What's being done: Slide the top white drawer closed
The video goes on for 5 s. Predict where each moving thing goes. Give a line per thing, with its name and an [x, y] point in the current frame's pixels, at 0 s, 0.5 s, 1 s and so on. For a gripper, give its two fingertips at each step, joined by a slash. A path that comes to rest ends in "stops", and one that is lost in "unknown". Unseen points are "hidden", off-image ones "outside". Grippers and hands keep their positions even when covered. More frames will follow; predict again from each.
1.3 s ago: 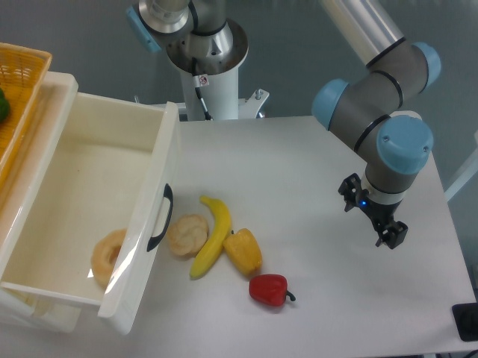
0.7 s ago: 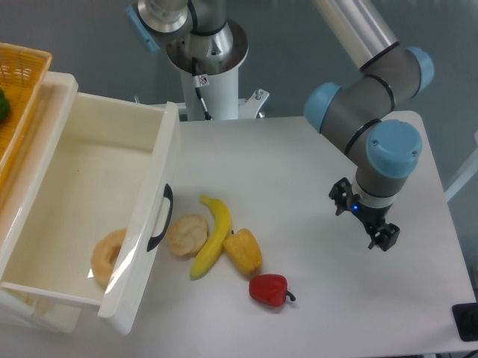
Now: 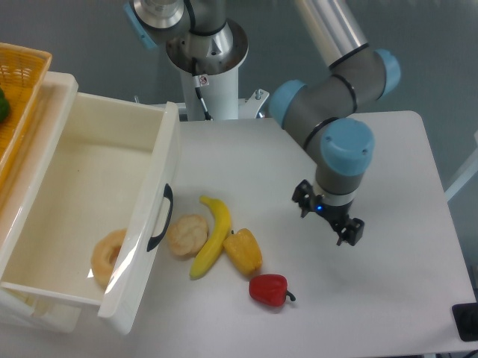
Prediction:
white drawer with black handle: [93, 208] [93, 208] [93, 208] [93, 208] [93, 208] [93, 208] [91, 207] [83, 206] [71, 203] [56, 201] [39, 199]
tan bagel: [112, 257] [112, 257] [112, 257] [112, 257] [112, 257] [112, 257] [110, 256] [103, 254] [87, 251] [67, 249] [55, 248]
gripper: [340, 238]/[307, 213] [294, 253]/[261, 234] [245, 256]/[237, 252] [209, 234]/[203, 231] [193, 217]/[189, 215] [182, 214]/[178, 212] [177, 212]/[173, 209] [166, 204]/[162, 202] [152, 202]/[148, 200] [131, 199]/[127, 196] [110, 194]/[105, 191]

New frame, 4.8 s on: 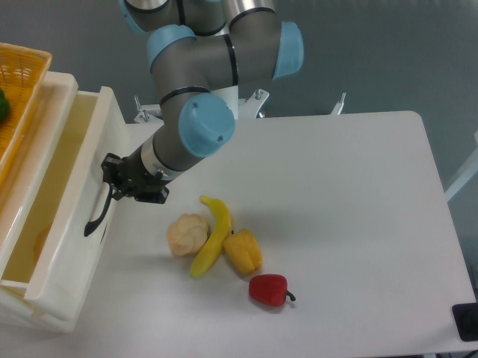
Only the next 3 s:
white drawer with black handle: [46, 200] [31, 197] [23, 195] stops
gripper: [120, 197]/[116, 194] [103, 193]/[98, 190] [92, 190]/[87, 187] [90, 190]/[84, 187] [175, 204]/[160, 195] [286, 225]/[251, 210] [356, 227]/[314, 209]

